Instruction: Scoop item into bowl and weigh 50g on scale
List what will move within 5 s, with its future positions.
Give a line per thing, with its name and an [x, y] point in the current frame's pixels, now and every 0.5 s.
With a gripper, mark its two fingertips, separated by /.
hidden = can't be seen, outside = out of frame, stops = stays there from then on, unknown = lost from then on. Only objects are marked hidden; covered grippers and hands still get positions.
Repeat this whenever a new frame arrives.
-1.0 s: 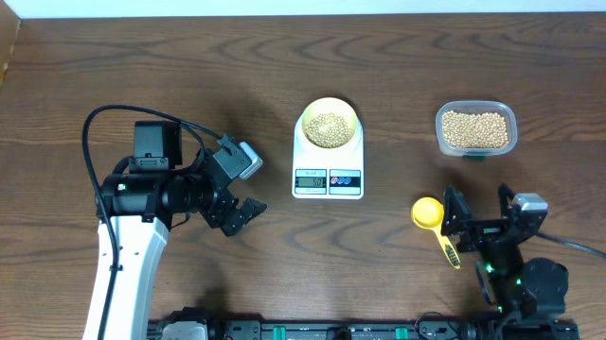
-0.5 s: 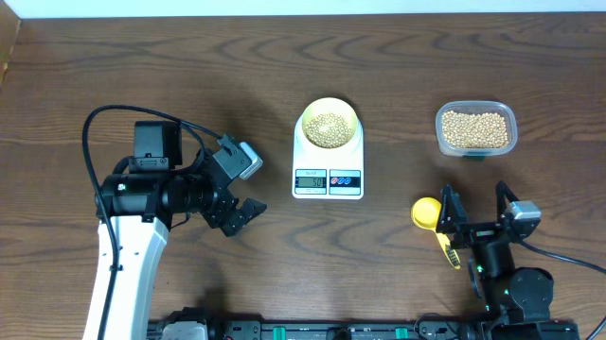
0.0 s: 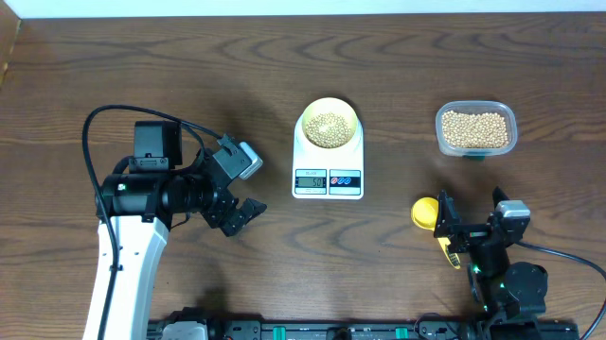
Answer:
robot's left gripper: [235, 172]/[263, 208] [235, 172]/[263, 208] [235, 172]/[263, 208] [235, 172]/[263, 208] [235, 172]/[263, 208] [235, 172]/[263, 208] [235, 172]/[263, 208] [230, 183]/[265, 210] [198, 235]/[246, 263] [192, 247]/[243, 277] [184, 274]/[241, 305]

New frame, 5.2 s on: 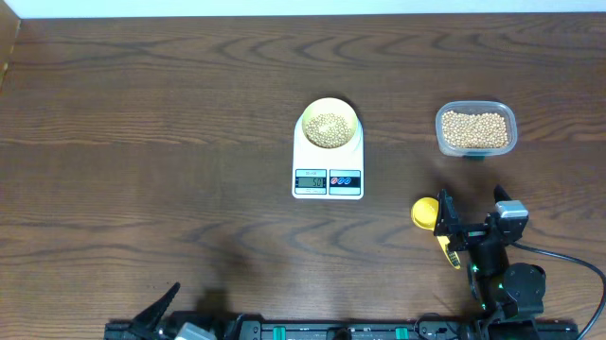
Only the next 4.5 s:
robot's left gripper: [182, 284]/[240, 315] [174, 282]/[235, 309] [163, 210]/[219, 214] [165, 191]/[215, 187] [169, 193]/[217, 188] stops

